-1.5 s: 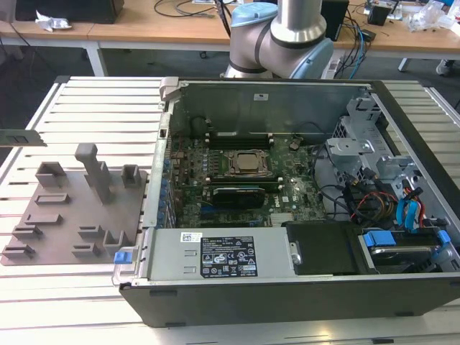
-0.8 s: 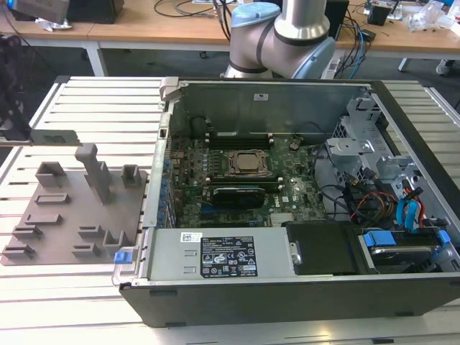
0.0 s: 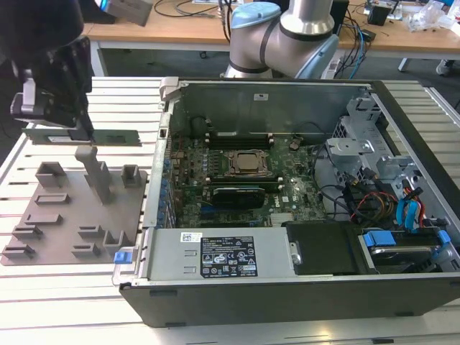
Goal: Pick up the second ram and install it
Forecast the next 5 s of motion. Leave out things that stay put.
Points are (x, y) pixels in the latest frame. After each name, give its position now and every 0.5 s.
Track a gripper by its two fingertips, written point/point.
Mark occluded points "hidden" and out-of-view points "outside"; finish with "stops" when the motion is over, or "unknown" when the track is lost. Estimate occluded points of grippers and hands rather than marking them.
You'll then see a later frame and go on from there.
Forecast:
green RAM stick: (82, 137) (110, 137) (139, 137) (164, 137) (189, 138) (214, 138) (238, 139) (256, 135) (263, 123) (263, 120) (262, 119)
gripper: (84, 135)/(84, 137) (115, 135)/(114, 137) (142, 134)/(141, 136) (170, 134)/(169, 136) (197, 134)/(197, 136) (223, 134)/(223, 136) (241, 135)/(242, 137) (256, 133)/(256, 135) (263, 120)/(263, 122) (263, 116)/(263, 118) (263, 116)/(263, 118)

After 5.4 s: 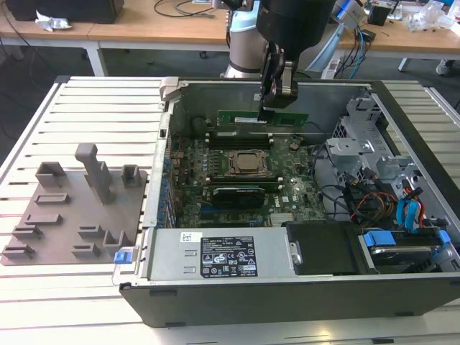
green RAM stick: (262, 119) (262, 123) (261, 131) (259, 140) (258, 146) (257, 151) (256, 156) (255, 163) (254, 165) (252, 166) (250, 166)
gripper: (263, 116)/(263, 118) (263, 118)/(263, 119) (261, 131)/(261, 132) (260, 138)/(260, 139) (258, 145)/(258, 147) (258, 149)/(258, 151) (257, 155)/(257, 156) (256, 162)/(256, 164) (254, 162)/(255, 164) (252, 165)/(252, 166) (250, 163)/(250, 165)

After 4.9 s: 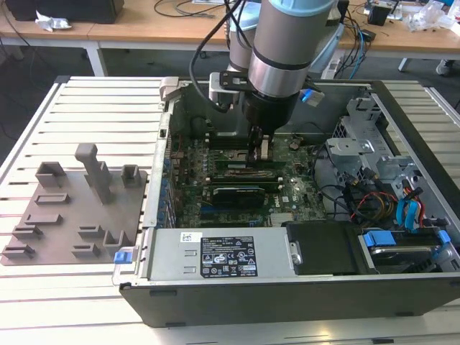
green RAM stick: (250, 165) (248, 168) (247, 171) (246, 175) stops
gripper: (250, 164)/(250, 165) (249, 165)/(249, 166) (247, 171)/(247, 172) (246, 173)/(247, 174) stops

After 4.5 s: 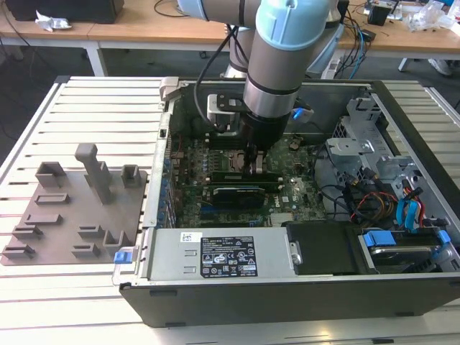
gripper: (247, 176)/(247, 177) (246, 176)/(246, 178) (246, 177)/(246, 178) (246, 177)/(246, 179) (247, 167)/(248, 171) (248, 163)/(248, 163) (248, 163)/(248, 163) (252, 166)/(252, 166) (270, 169)/(270, 169) (273, 172)/(273, 172) (273, 173)/(273, 174)

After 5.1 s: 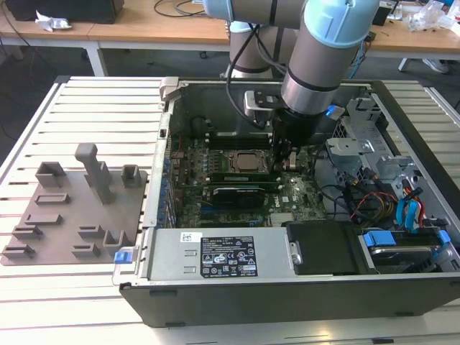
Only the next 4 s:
gripper: (273, 173)/(273, 173) (267, 171)/(267, 171) (245, 172)/(245, 172) (230, 174)/(230, 174) (221, 174)/(221, 174) (220, 176)/(220, 176) (221, 175)/(221, 175) (235, 171)/(235, 171) (244, 165)/(244, 165)

